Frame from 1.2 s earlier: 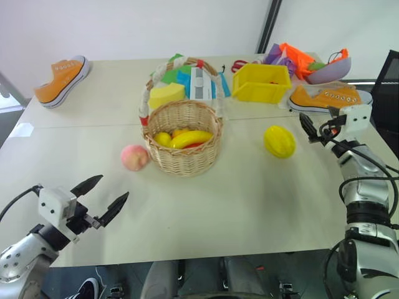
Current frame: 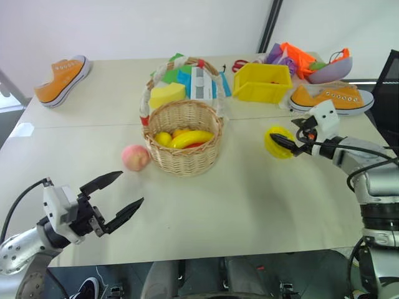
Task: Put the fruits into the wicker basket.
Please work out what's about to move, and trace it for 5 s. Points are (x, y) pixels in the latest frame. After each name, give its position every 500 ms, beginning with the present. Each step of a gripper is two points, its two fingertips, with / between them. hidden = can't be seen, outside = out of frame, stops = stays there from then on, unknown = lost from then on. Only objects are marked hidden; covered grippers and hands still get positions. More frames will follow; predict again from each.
yellow star fruit: (279, 141) (280, 140) (281, 137) (281, 135) (231, 119) (177, 114) (170, 123) stops
pink peach: (135, 158) (135, 158) (135, 158) (135, 158) (135, 158) (135, 158) (135, 158) (135, 158) (135, 158) (131, 155) (138, 141)
left gripper: (123, 171)/(144, 197) (127, 168)/(148, 195) (130, 165)/(151, 192) (133, 163)/(154, 189) (123, 161)/(146, 184) (114, 159)/(139, 179) (106, 151)/(133, 166) (109, 141)/(136, 149) (120, 144)/(145, 151) (119, 146)/(141, 152) (125, 135)/(145, 141)
right gripper: (269, 134)/(291, 120) (270, 138)/(291, 124) (271, 138)/(290, 125) (271, 138)/(289, 126) (224, 128)/(242, 110) (174, 120)/(192, 99) (189, 140)/(202, 112) (222, 176)/(226, 139) (221, 172)/(226, 136) (220, 169)/(225, 134) (221, 163)/(228, 129)

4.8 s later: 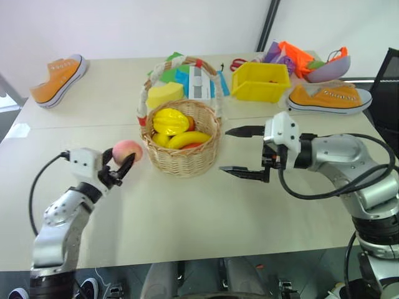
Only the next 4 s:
yellow star fruit: (171, 122) (171, 122) (171, 122) (171, 122) (171, 122) (223, 109) (284, 115) stops
pink peach: (127, 153) (155, 123) (198, 131) (200, 131) (202, 130) (254, 120) (317, 132) (317, 135) (316, 137)
wicker basket: (183, 126) (183, 126) (183, 126) (183, 126) (181, 126) (238, 113) (301, 121) stops
left gripper: (116, 148)/(135, 153) (140, 115)/(161, 124) (161, 120)/(186, 130) (120, 141)/(146, 154) (89, 159)/(116, 175) (115, 143)/(138, 163) (154, 138)/(169, 161) (156, 143)/(171, 165) (157, 146)/(171, 168)
right gripper: (219, 168)/(224, 133) (224, 156)/(233, 124) (224, 152)/(234, 120) (211, 123)/(227, 102) (204, 100)/(219, 92) (269, 86)/(277, 83) (341, 100)/(350, 98) (341, 104)/(369, 101) (350, 110)/(393, 108)

